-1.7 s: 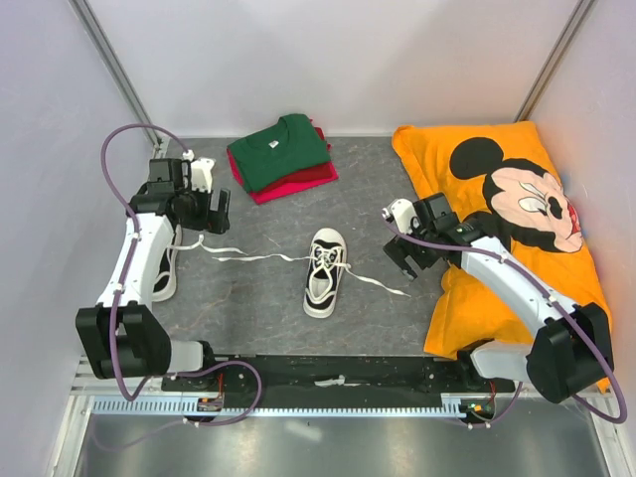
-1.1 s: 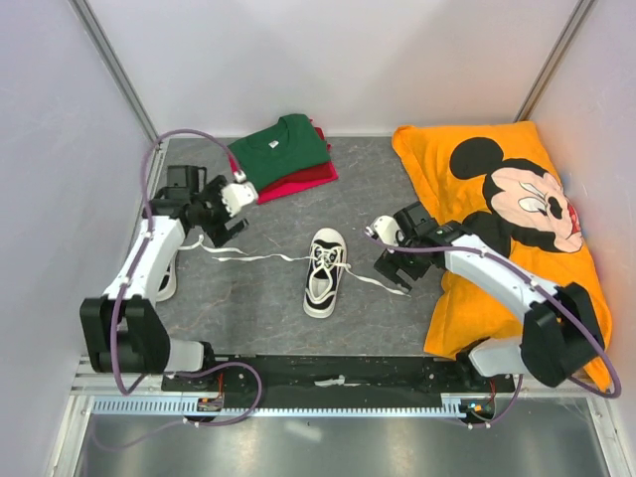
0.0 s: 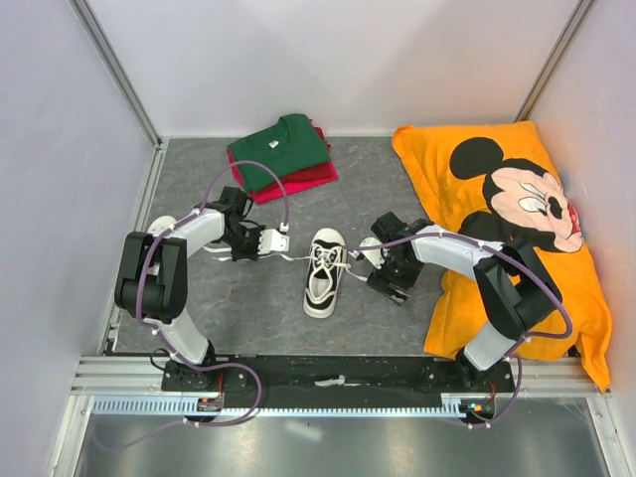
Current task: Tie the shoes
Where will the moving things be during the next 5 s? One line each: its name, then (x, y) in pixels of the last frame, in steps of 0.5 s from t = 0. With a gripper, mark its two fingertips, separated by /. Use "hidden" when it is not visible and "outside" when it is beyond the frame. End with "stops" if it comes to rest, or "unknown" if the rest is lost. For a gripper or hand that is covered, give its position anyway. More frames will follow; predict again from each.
white shoelace: (320, 263) (323, 264) (322, 259) (312, 257) (303, 268) (304, 272) (306, 261) stops
robot's left gripper: (257, 257)/(256, 259) (262, 244)/(262, 244) (261, 252)/(261, 252) (259, 283)/(259, 283) (260, 306)/(260, 306) (266, 303)/(266, 303) (284, 218)/(284, 218) (283, 219)/(283, 219) (258, 227)/(263, 237) (279, 275)/(277, 291) (289, 280)/(284, 296)
robot's right gripper: (398, 303)/(410, 280) (402, 291)/(402, 291) (387, 247)/(387, 247) (306, 199)/(306, 199) (249, 268)/(249, 268) (256, 267)/(265, 251) (313, 224)/(322, 214) (326, 249)/(332, 242) (325, 252)/(329, 247) (323, 257)/(328, 253) (320, 255)/(325, 251)

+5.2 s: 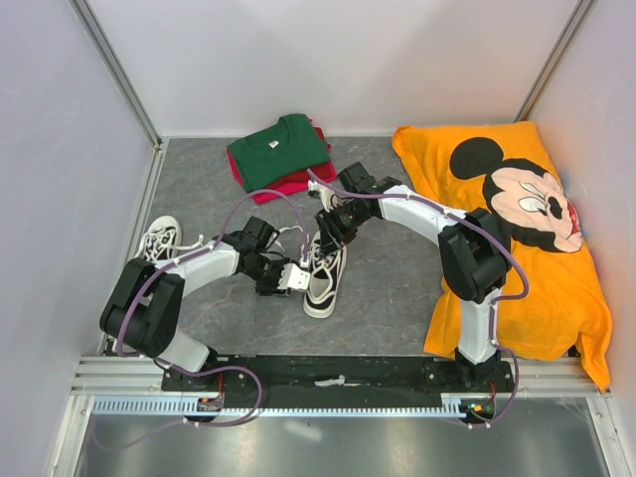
robot's left gripper: (289, 283)/(285, 296) (288, 288)/(288, 288) (306, 252)/(306, 252) (321, 248)/(321, 248) (325, 254)/(325, 254) (332, 247)/(332, 247) (334, 249)/(334, 249) (335, 249)/(335, 249) (335, 250)/(335, 250) (331, 249)/(332, 251) (315, 239)/(316, 251)
robot's right gripper: (321, 256)/(325, 252) (324, 255)/(324, 255) (326, 250)/(326, 250) (328, 249)/(328, 249) (328, 249)/(328, 249) (328, 252)/(328, 252) (344, 236)/(348, 235) (340, 243)/(342, 242) (334, 247)/(337, 247) stops

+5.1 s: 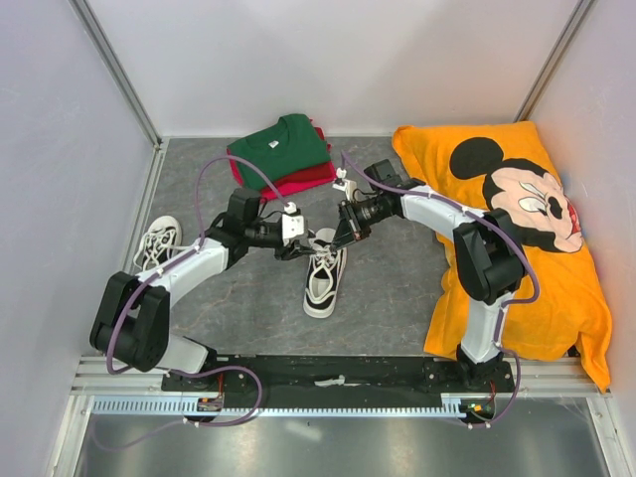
robot's left gripper: (316, 237)/(316, 251) (319, 262)/(316, 271) (323, 258)/(321, 265) (326, 257)/(325, 260) (326, 259)/(326, 259) (324, 257)/(324, 257) (316, 254)/(316, 254) (322, 260)/(320, 265) (328, 263)/(325, 266) (327, 261)/(327, 261) (323, 257)/(323, 257)

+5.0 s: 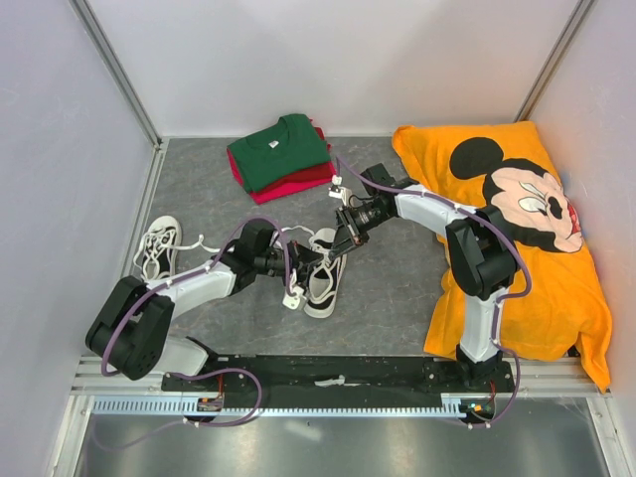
white shoelace: (315, 254) (315, 253) (315, 250) (315, 249) (312, 250) (303, 252) (304, 257) (306, 257) (320, 260) (326, 259) (327, 260)
robot's left gripper: (323, 257)/(323, 257) (318, 258)/(318, 258) (290, 218)/(288, 237) (280, 225)/(282, 241) (263, 234)/(263, 234) (217, 229)/(217, 229) (203, 249)/(203, 249) (214, 248)/(214, 248) (324, 305)/(324, 305) (380, 289)/(380, 289) (389, 299)/(389, 299)
robot's right gripper: (330, 257)/(330, 257) (335, 258)/(335, 258) (342, 253)/(342, 253) (345, 254)/(345, 254) (350, 253)/(350, 253) (358, 250)/(358, 250) (375, 243)/(375, 243) (376, 235)/(376, 235) (304, 213)/(304, 213) (282, 238)/(282, 238) (274, 240)/(274, 240)

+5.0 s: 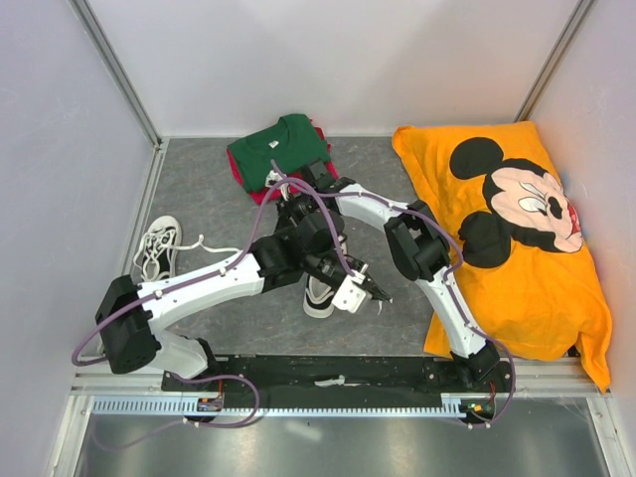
robot's left gripper: (390, 300)/(390, 300) (397, 306)/(397, 306) (404, 321)/(404, 321) (399, 316)/(399, 316) (408, 296)/(408, 297) (353, 213)/(348, 242) (288, 244)/(287, 268) (295, 257)/(294, 270) (294, 225)/(294, 225) (298, 223)/(298, 223) (298, 228)/(298, 228)
robot's right gripper: (273, 240)/(273, 240) (270, 251)/(270, 251) (267, 245)/(267, 245) (265, 245)/(269, 240) (315, 205)/(325, 189) (398, 222)/(413, 208) (359, 283)/(369, 265) (356, 278)/(361, 271) (361, 273)/(361, 273) (375, 278)/(375, 277) (357, 289)/(364, 268)

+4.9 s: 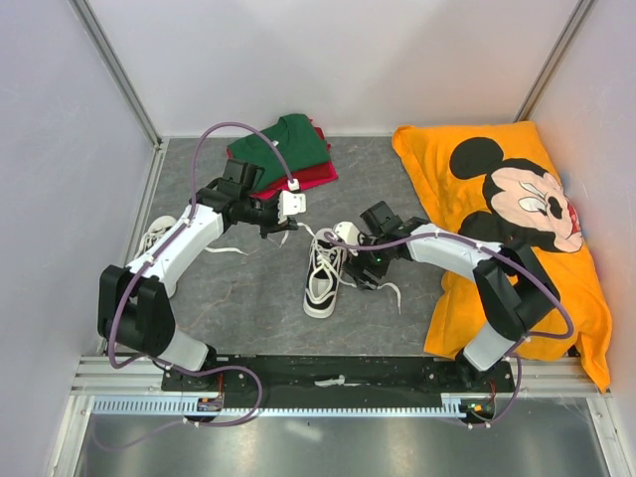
robot's left gripper: (298, 228)/(298, 228) (298, 228)/(298, 228) (277, 221)/(277, 221) (251, 253)/(251, 253) (255, 271)/(255, 271) (257, 270)/(257, 270) (257, 260)/(259, 268) (261, 216)/(269, 251) (285, 237)/(285, 265) (292, 250)/(290, 263) (289, 256)/(287, 269)
robot's right gripper: (359, 288)/(366, 268) (359, 288)/(359, 288) (383, 282)/(383, 282) (384, 276)/(384, 276) (358, 250)/(358, 250) (348, 250)/(348, 250) (370, 270)/(378, 256) (371, 229)/(388, 202) (353, 243)/(364, 220) (364, 257)/(375, 235) (371, 262)/(383, 241)

